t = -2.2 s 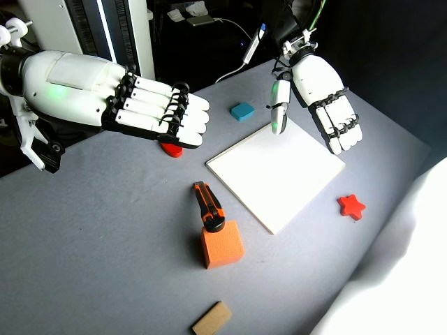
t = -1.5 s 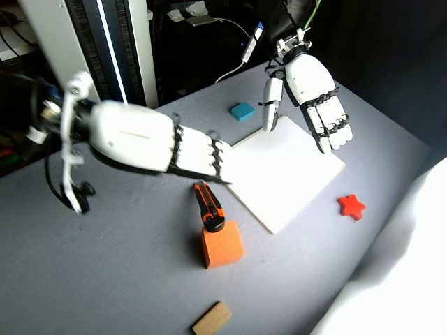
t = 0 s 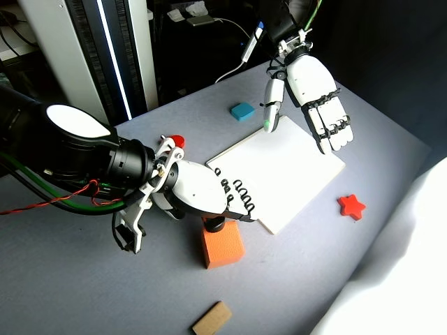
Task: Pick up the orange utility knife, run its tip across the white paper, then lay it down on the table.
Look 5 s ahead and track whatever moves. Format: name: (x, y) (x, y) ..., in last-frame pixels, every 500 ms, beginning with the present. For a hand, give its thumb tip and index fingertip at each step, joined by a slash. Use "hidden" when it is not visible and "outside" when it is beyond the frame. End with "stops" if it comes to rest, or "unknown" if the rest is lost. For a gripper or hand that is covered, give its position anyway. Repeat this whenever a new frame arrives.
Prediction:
orange and black utility knife: (209, 207) (210, 206) (211, 204) (212, 202) hidden (221, 195) hidden hidden hidden hidden hidden
orange cube: (223, 244) (223, 244) (216, 244) (198, 248) (186, 250) (193, 241) stops
left robot hand: (199, 183)/(246, 194) (200, 186)/(253, 197) (200, 190)/(248, 196) (197, 196)/(228, 193) (203, 194)/(227, 189) (225, 187)/(254, 185) (257, 188)/(284, 181) (259, 178)/(284, 172) (261, 168)/(284, 162) (263, 157)/(284, 152) (258, 158)/(278, 152)
right robot hand: (268, 132)/(326, 154) (264, 132)/(321, 155) (263, 133)/(319, 155) (263, 133)/(320, 155) (267, 135)/(324, 156) (278, 137)/(335, 156) (309, 143)/(367, 156) (315, 143)/(371, 155) (321, 143)/(376, 154) (326, 142)/(381, 153) (326, 142)/(380, 153)

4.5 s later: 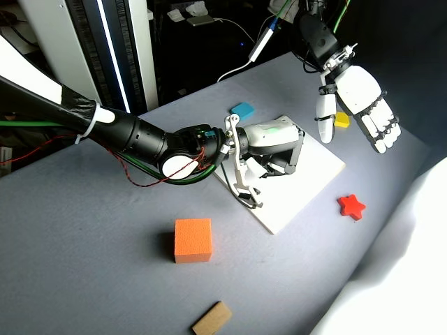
orange and black utility knife: hidden hidden hidden hidden hidden hidden hidden (202, 172) (196, 181) (194, 189) (199, 186)
orange cube: (193, 241) (193, 241) (193, 241) (193, 241) (193, 241) (193, 241) (193, 241) (193, 241) (193, 241) (203, 242) (209, 243)
left robot hand: (263, 157)/(284, 152) (258, 158)/(278, 152) (252, 159)/(273, 153) (247, 162)/(268, 156) (243, 167)/(263, 161) (239, 176)/(260, 169) (238, 174)/(263, 167) (209, 166)/(233, 162) (189, 173)/(210, 171) (187, 178)/(212, 177) (185, 173)/(223, 178)
right robot hand: (326, 142)/(381, 153) (326, 142)/(380, 153) (325, 143)/(379, 153) (325, 143)/(379, 154) (325, 143)/(379, 154) (325, 143)/(379, 154) (321, 144)/(376, 156) (292, 144)/(345, 163) (265, 144)/(317, 169) (258, 144)/(310, 170) (259, 144)/(311, 170)

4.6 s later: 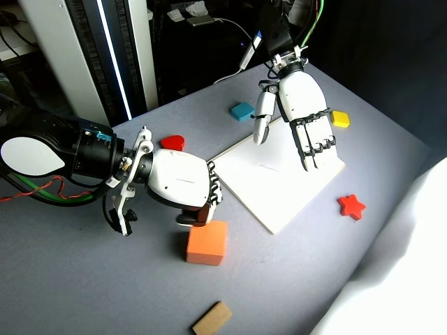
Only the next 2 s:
orange and black utility knife: (195, 190) (200, 185) (203, 182) stops
left robot hand: (187, 178)/(214, 177) (185, 171)/(225, 178) (172, 154)/(212, 175) (147, 126)/(172, 158) (135, 115)/(157, 141)
right robot hand: (258, 144)/(310, 170) (260, 144)/(311, 170) (259, 144)/(303, 167) (256, 142)/(283, 157) (254, 138)/(273, 147)

